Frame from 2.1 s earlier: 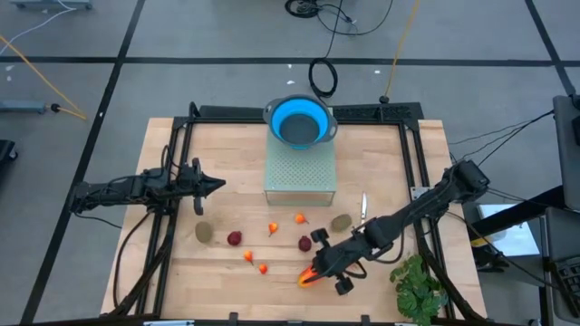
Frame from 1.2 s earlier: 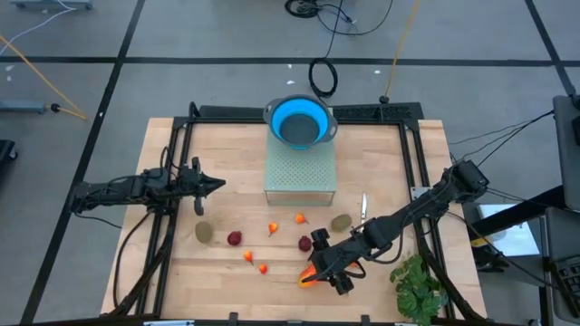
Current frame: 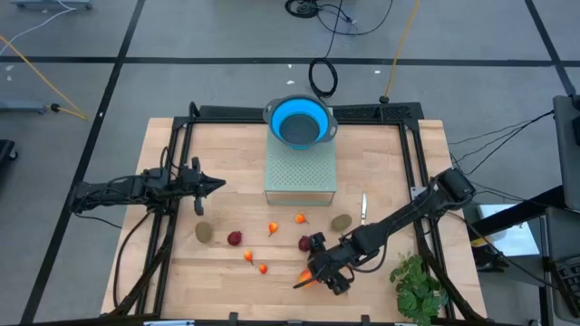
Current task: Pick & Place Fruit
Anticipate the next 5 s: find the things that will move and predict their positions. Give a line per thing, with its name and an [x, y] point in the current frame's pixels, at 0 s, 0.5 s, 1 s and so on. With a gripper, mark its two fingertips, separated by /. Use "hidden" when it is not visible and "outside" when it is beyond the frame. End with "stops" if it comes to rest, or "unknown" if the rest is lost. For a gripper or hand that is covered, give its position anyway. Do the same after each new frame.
red-yellow mango: [311, 275] [311, 275] [311, 275] [310, 274] [309, 269] [307, 259] [309, 238] [309, 223] [305, 212] [303, 204] [301, 197]
robot's right gripper: [319, 282]/[309, 262] [319, 283]/[309, 263] [316, 284]/[307, 265] [316, 282]/[308, 267] [314, 284]/[308, 269] [305, 269]/[303, 253] [306, 248]/[306, 231] [304, 234]/[303, 217] [302, 221]/[298, 203] [299, 209]/[296, 193] [296, 199]/[295, 181]

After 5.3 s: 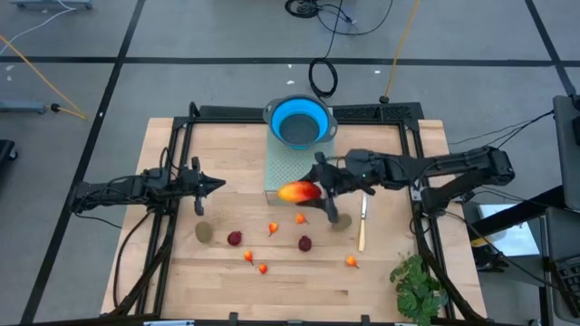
red-yellow mango: [300, 192] [314, 209] [333, 207] [330, 208] [324, 204] [316, 199] [315, 188] [325, 167] [329, 122] [322, 91] [309, 100]
robot's right gripper: [297, 204]/[294, 187] [319, 220]/[309, 212] [342, 216]/[323, 211] [341, 216]/[322, 211] [325, 220]/[314, 216] [316, 210]/[307, 202] [314, 204]/[307, 192] [320, 175]/[319, 160] [321, 129]/[327, 113] [313, 99]/[321, 84] [302, 107]/[309, 94]

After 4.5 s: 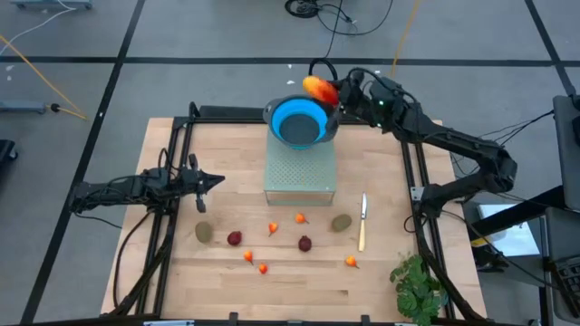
red-yellow mango: [322, 91] [309, 100] [307, 106] [307, 110] [306, 110] [305, 114] [303, 118] [300, 120] [297, 121] [298, 124] [300, 126]
robot's right gripper: [313, 99]/[321, 84] [302, 107]/[309, 94] [298, 113]/[305, 101] [300, 119]/[306, 107] [300, 121]/[306, 109] [300, 123]/[305, 112] [298, 126]/[302, 114] [293, 129]/[296, 117] stops

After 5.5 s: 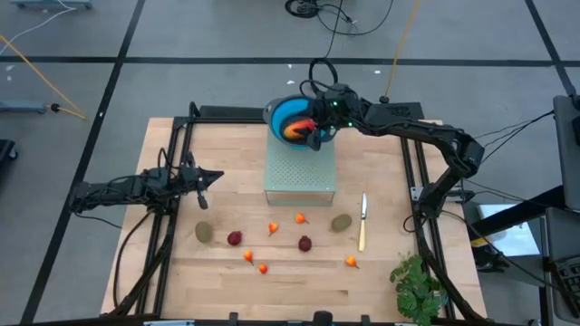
robot's left gripper: [224, 173]/[224, 174] [224, 173]/[224, 174] [224, 173]/[224, 173] [224, 173]/[224, 174] [223, 171]/[223, 172] [220, 166]/[220, 166] [225, 161]/[225, 162] [241, 157]/[241, 157] [255, 162]/[255, 163] [262, 176]/[262, 176] [246, 209]/[247, 209]
robot's right gripper: [293, 129]/[297, 115] [303, 122]/[305, 112] [313, 116]/[313, 116] [317, 114]/[317, 114] [345, 118]/[345, 118] [367, 128]/[367, 128] [376, 139]/[376, 139] [382, 143]/[382, 143] [381, 149]/[381, 149] [372, 160]/[372, 160] [371, 162]/[371, 162]

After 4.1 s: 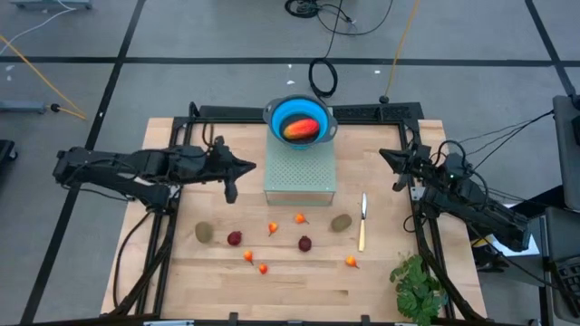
robot's left gripper: [257, 165]/[257, 165] [261, 180]/[261, 181] [239, 215]/[240, 216] [220, 224]/[221, 224] [208, 223]/[209, 223] [198, 226]/[198, 226] [202, 225]/[202, 226] [204, 229]/[205, 229] [194, 227]/[195, 227] stops
robot's right gripper: [379, 151]/[379, 151] [371, 161]/[371, 161] stops

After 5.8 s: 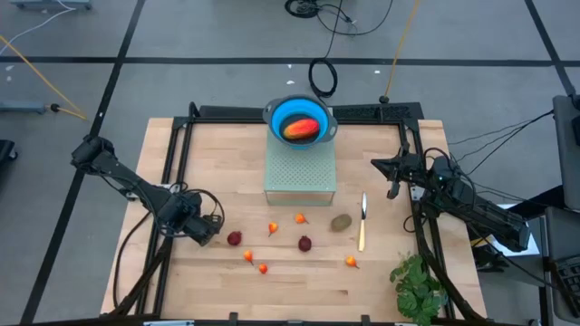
robot's left gripper: [188, 226]/[204, 227] [189, 230]/[207, 230] [194, 233]/[211, 232] [198, 236]/[214, 235] [200, 236]/[213, 235] [200, 236]/[213, 235] [205, 240]/[218, 239] [212, 248]/[225, 247] [230, 226]/[240, 230] [236, 214]/[244, 224] [247, 201]/[252, 215]

